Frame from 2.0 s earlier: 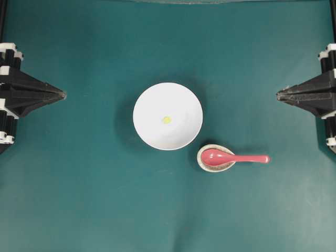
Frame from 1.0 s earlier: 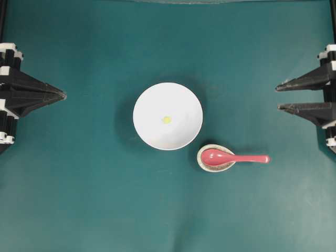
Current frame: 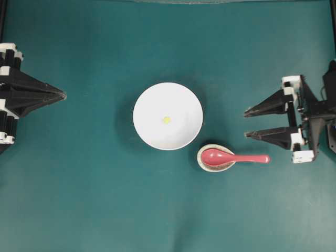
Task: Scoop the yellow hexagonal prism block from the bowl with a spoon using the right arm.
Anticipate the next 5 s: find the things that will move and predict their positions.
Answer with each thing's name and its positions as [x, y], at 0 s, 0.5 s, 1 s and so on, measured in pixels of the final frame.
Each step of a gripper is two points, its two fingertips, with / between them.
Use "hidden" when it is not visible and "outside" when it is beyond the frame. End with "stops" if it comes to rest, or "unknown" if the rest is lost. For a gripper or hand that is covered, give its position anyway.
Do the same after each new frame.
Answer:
red spoon: [232, 158] [232, 158] [232, 158] [232, 158] [232, 158] [232, 158] [232, 161] [229, 153] [226, 143] [224, 139] [223, 136]
robot's right gripper: [252, 142]/[248, 108] [250, 161]/[245, 130] [247, 171]/[244, 140] [244, 175]/[241, 146] [244, 173]/[242, 144] [243, 169]/[242, 144] [244, 168]/[243, 149] [247, 166]/[244, 144] [237, 150]/[234, 128] [236, 149]/[234, 127] [235, 146]/[234, 125]

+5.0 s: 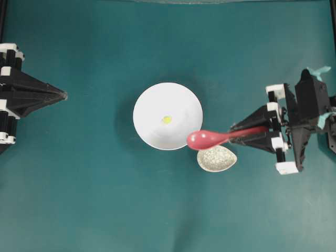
red spoon: [224, 138] [219, 112] [207, 111] [197, 114] [196, 113] [192, 116] [186, 119] [181, 117] [177, 117] [174, 119] [172, 120]
yellow hexagonal block: [167, 120] [167, 120] [167, 120] [167, 120] [167, 120] [166, 120] [165, 119] [159, 116] [153, 115] [150, 113] [165, 118]
robot's right gripper: [236, 147]/[234, 126] [230, 115]/[232, 96] [213, 118]/[215, 100] [198, 122]/[200, 104] [199, 119]/[201, 102] [195, 121]/[197, 104] [190, 124]/[192, 107] [184, 123]/[186, 106] [180, 124]/[182, 107] [179, 127]/[182, 110] [177, 127]/[179, 110]

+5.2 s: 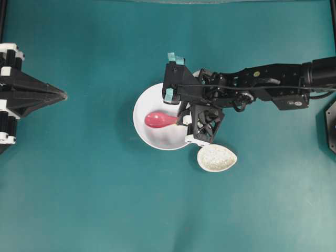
red spoon: [172, 120] [171, 118] [178, 117] [191, 116] [194, 115] [193, 112] [193, 114] [186, 114] [174, 112] [167, 111] [163, 112]
yellow hexagonal block: [174, 121] [175, 122] [176, 122] hidden hidden [176, 122] [175, 122] [170, 121] [157, 118] [148, 118] [144, 118]
robot's right gripper: [178, 127]/[180, 110] [175, 124]/[177, 106] [183, 123]/[185, 104] [199, 122]/[201, 104] [205, 125]/[207, 107] [205, 118]/[210, 101] [207, 121]/[211, 104] [198, 121]/[203, 104] [185, 119]/[189, 103] [176, 117]/[180, 100] [170, 117]/[174, 100]

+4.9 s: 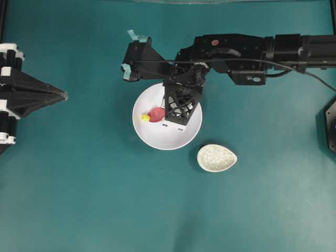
red spoon: [164, 112] [159, 113] [159, 113] [160, 114] [163, 115] [166, 116] [169, 117] [175, 115] [178, 111] [180, 104] [185, 93]
yellow hexagonal block: [145, 118] [141, 118] [141, 118] [141, 118] [142, 116] [150, 117] [154, 118] [157, 115] [158, 111] [157, 103] [159, 92]
robot's right gripper: [172, 116]/[177, 100] [167, 118]/[171, 101] [167, 118]/[171, 101] [167, 121]/[171, 104] [171, 122]/[175, 106] [172, 124]/[176, 107] [172, 123]/[177, 107] [179, 121]/[183, 104] [183, 119]/[187, 101] [184, 111]/[188, 92] [190, 100]/[194, 79]

